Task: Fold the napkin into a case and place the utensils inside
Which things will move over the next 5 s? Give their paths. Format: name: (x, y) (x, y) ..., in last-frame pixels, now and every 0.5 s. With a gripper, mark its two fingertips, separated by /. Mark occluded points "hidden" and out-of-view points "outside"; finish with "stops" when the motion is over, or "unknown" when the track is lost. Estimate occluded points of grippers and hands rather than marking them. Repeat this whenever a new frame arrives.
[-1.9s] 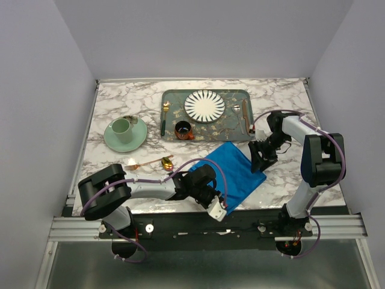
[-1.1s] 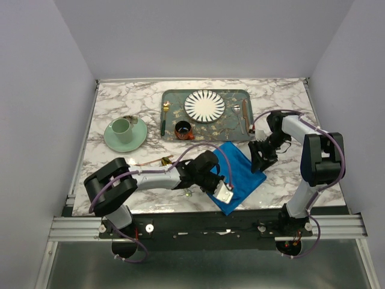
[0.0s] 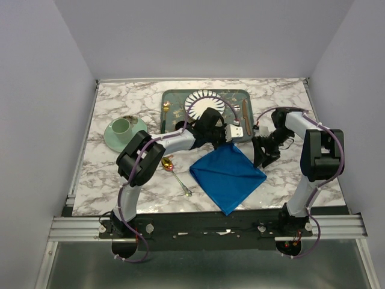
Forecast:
robot's left gripper: (231, 143)/(231, 143) (224, 136)/(226, 144) (207, 132)/(211, 140) (198, 150)/(201, 156) (198, 149)/(201, 156) (196, 147)/(199, 154) stops
robot's right gripper: (254, 167)/(262, 167) (254, 169)/(262, 169) (256, 173)/(261, 174) (256, 180)/(262, 181) (253, 150)/(257, 150) (237, 151)/(241, 150) (235, 152)/(238, 152) (236, 147)/(236, 147) stops

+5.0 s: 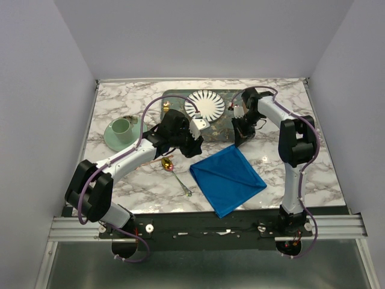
robot's left gripper: (198, 146)/(202, 152) (198, 146)/(202, 152) (198, 146)/(202, 153) (198, 146)/(201, 152) (198, 147)/(201, 153) (198, 152)/(203, 158) (197, 155)/(203, 158) (189, 154)/(195, 158) (191, 157)/(196, 162) (195, 157)/(198, 162) (194, 163)/(194, 163)
robot's right gripper: (235, 146)/(235, 146) (234, 146)/(237, 146) (234, 150)/(236, 149) (234, 149)/(234, 149) (233, 146)/(233, 146) (230, 140)/(240, 137) (233, 172)/(241, 172) (236, 170)/(244, 171) (245, 173)/(250, 173) (251, 173)/(254, 173) (253, 177)/(256, 177)

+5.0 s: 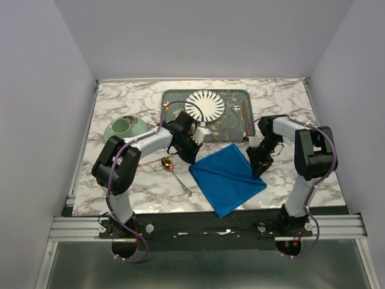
robot's left gripper: (194, 163)/(194, 163) (193, 167)/(193, 167) (192, 165)/(192, 165) (192, 156)/(195, 160) (202, 165)/(203, 166) (202, 178)/(203, 180) (195, 157)/(198, 161) (188, 151)/(192, 155) (183, 148)/(188, 151) stops
robot's right gripper: (253, 177)/(256, 177) (255, 179)/(258, 179) (256, 181)/(259, 180) (250, 167)/(255, 166) (249, 175)/(253, 175) (249, 166)/(254, 165) (237, 151)/(245, 148) (225, 157)/(229, 155) (219, 158)/(223, 154) (214, 155)/(219, 151) (215, 158)/(220, 154)

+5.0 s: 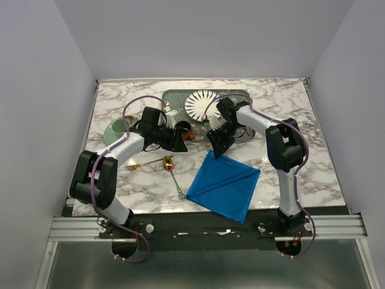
blue cloth napkin: (224, 186) (224, 186) (223, 185) (223, 185) (222, 184) (222, 184) (222, 184) (222, 184) (222, 184) (222, 179) (224, 155)
robot's left gripper: (182, 148)/(188, 149) (183, 149)/(188, 151) (191, 148)/(199, 151) (198, 152)/(204, 157) (205, 152)/(210, 156) (209, 155)/(209, 155) (213, 155)/(213, 155) (212, 156)/(212, 156) (212, 156)/(212, 156) (210, 156)/(210, 156) (209, 131)/(209, 131)
robot's right gripper: (215, 158)/(220, 154) (217, 156)/(217, 156) (216, 155)/(216, 155) (215, 155)/(215, 155) (215, 155)/(215, 155) (215, 156)/(219, 152) (229, 163)/(235, 154) (237, 168)/(240, 161) (244, 168)/(246, 165) (247, 167)/(247, 167) (251, 138)/(251, 138)

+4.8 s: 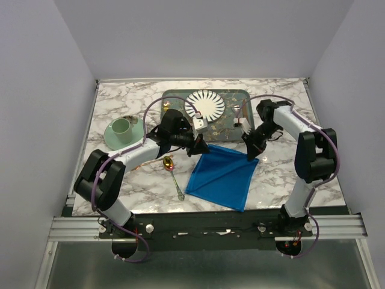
blue cloth napkin: (223, 177) (226, 130) (226, 124) (225, 140) (224, 151) (224, 157) (224, 160) (224, 163) (226, 167) (227, 171) (227, 173)
robot's left gripper: (210, 151)/(210, 151) (210, 102)/(210, 102) (209, 125)/(209, 125) (208, 150)/(208, 150) (206, 170)/(206, 170) (205, 176)/(205, 176) (204, 180)/(204, 180) (200, 183)/(195, 190) (197, 181)/(195, 186) (201, 171)/(201, 175) (199, 151)/(202, 154)
robot's right gripper: (248, 159)/(248, 159) (256, 106)/(256, 106) (253, 126)/(253, 126) (252, 151)/(252, 151) (249, 169)/(249, 169) (249, 177)/(249, 177) (247, 182)/(247, 182) (250, 191)/(251, 185) (252, 184)/(253, 179) (256, 190)/(258, 187) (256, 197)/(258, 194)

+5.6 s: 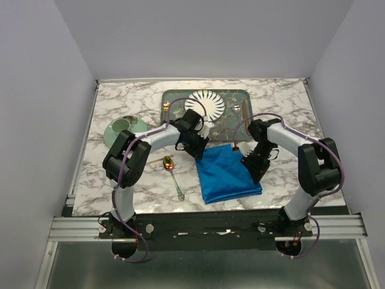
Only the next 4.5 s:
robot's left gripper: (199, 157)/(201, 159) (194, 161)/(196, 164) (193, 159)/(196, 162) (191, 172)/(192, 174) (194, 169)/(196, 174) (197, 175)/(198, 178) (200, 191)/(202, 194) (198, 169)/(200, 172) (200, 165)/(202, 169) (199, 165)/(202, 168)
robot's right gripper: (255, 184)/(257, 181) (258, 176)/(260, 174) (260, 178)/(263, 176) (258, 170)/(259, 169) (254, 154)/(258, 150) (254, 167)/(262, 167) (249, 160)/(256, 161) (246, 154)/(251, 154) (245, 152)/(248, 152) (245, 157)/(248, 156)

